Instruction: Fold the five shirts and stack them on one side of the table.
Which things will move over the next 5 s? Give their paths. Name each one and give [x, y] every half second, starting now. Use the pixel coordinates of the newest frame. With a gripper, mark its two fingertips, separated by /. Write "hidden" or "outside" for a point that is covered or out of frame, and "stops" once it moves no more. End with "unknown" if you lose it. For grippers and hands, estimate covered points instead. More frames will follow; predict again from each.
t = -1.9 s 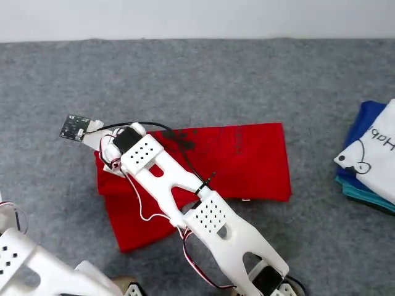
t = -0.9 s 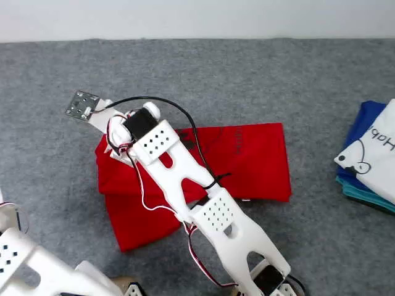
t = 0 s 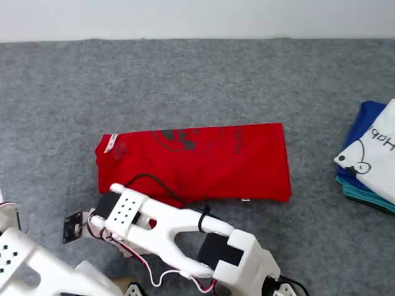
red shirt: [185, 174] [186, 178] [188, 174] [191, 171] [194, 168] stops
right gripper: [139, 248]/[145, 233] [133, 240]/[135, 236] [135, 210]/[137, 205] [151, 183]/[155, 178] [159, 162]/[163, 156] [135, 165]/[139, 160] [126, 178]/[129, 172] [120, 185]/[122, 180] [126, 172]/[129, 167] [133, 159]/[136, 155] [140, 166]/[143, 162]

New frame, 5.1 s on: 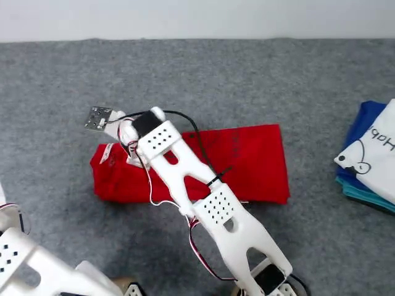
left gripper: [12, 218]/[16, 219] [14, 219]/[18, 220] [14, 219]/[18, 220] [14, 219]/[17, 220] [12, 218]/[16, 219] [12, 218]/[16, 219] [15, 215]/[19, 215] [21, 216]/[25, 217] [27, 218]/[31, 219] stops
right gripper: [143, 162]/[146, 158] [136, 162]/[139, 158] [114, 197]/[117, 192] [131, 173]/[134, 168] [162, 179]/[165, 176] [170, 183]/[173, 179] [141, 180]/[144, 176] [198, 167]/[207, 164] [254, 155]/[270, 153] [259, 160]/[268, 159] [251, 164]/[255, 164]

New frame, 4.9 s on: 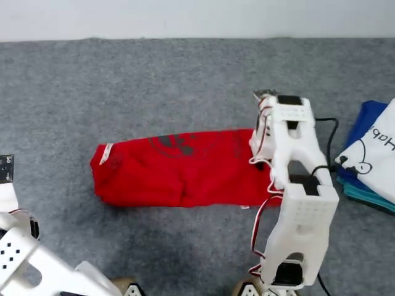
red shirt: [194, 170] [174, 170] [154, 169] [143, 166] [139, 168] [139, 170] [139, 170] [139, 170] [140, 171] [185, 171] [230, 161]
left gripper: [27, 218]/[31, 219] [27, 217]/[31, 218] [26, 216]/[30, 217] [29, 216]/[33, 218] [31, 217]/[35, 218] [25, 222]/[28, 223] [23, 223]/[27, 224] [23, 223]/[27, 224] [23, 223]/[27, 224] [21, 222]/[25, 223] [19, 222]/[23, 223]
right gripper: [263, 164]/[267, 164] [203, 166]/[206, 164] [148, 166]/[151, 163] [115, 163]/[120, 155] [118, 155]/[127, 144] [136, 167]/[148, 155] [145, 177]/[166, 167] [148, 185]/[175, 176] [154, 190]/[182, 179] [208, 176]/[229, 164] [259, 154]/[273, 142]

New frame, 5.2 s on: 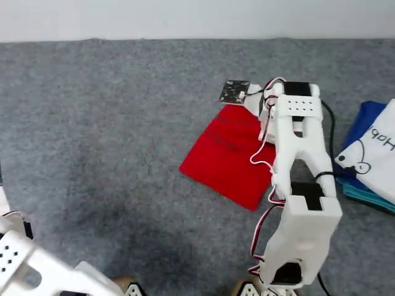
red shirt: [242, 155] [242, 154] [243, 154] [242, 153] [241, 151] [252, 147] [301, 136] [370, 120] [380, 133] [381, 137] [379, 141]
left gripper: [19, 222]/[22, 223] [16, 224]/[20, 225] [14, 224]/[18, 225] [7, 230]/[11, 231] [3, 234]/[7, 235] stops
right gripper: [272, 146]/[281, 133] [263, 143]/[281, 133] [248, 144]/[284, 149] [241, 149]/[284, 164] [243, 151]/[272, 162] [252, 141]/[269, 146] [299, 133]/[313, 136] [368, 128]/[381, 133] outside [372, 139]/[388, 146] [357, 151]/[370, 157]

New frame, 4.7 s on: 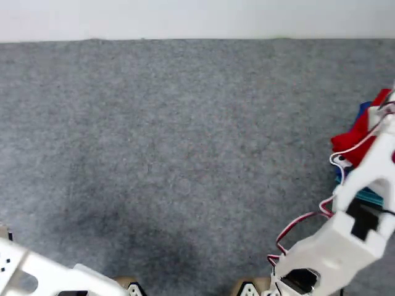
red shirt: [381, 138] [378, 142] [380, 142] [386, 142] [391, 145] [391, 146] stops
left gripper: [3, 234]/[7, 235] [6, 236]/[10, 236] [7, 236]/[11, 236] [7, 236]/[11, 236] [7, 236]/[11, 236] [4, 222]/[8, 222] [12, 200]/[16, 199] [60, 172]/[66, 170] [87, 182]/[92, 181] [97, 190]/[102, 189] [110, 193]/[115, 192]
right gripper: [372, 139]/[388, 146] [352, 155]/[364, 161] outside outside outside outside outside outside [309, 173]/[314, 174] [273, 195]/[278, 194] [263, 206]/[268, 205]

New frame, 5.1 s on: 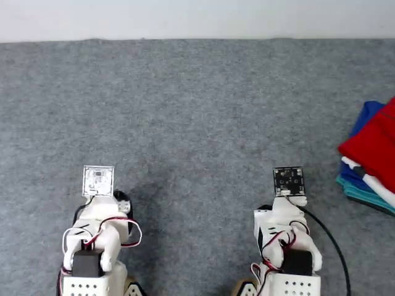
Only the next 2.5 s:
left gripper: [112, 193]/[117, 192] [116, 202]/[121, 201] stops
right gripper: [262, 208]/[267, 207] [275, 218]/[280, 218] [293, 223]/[297, 224] stops

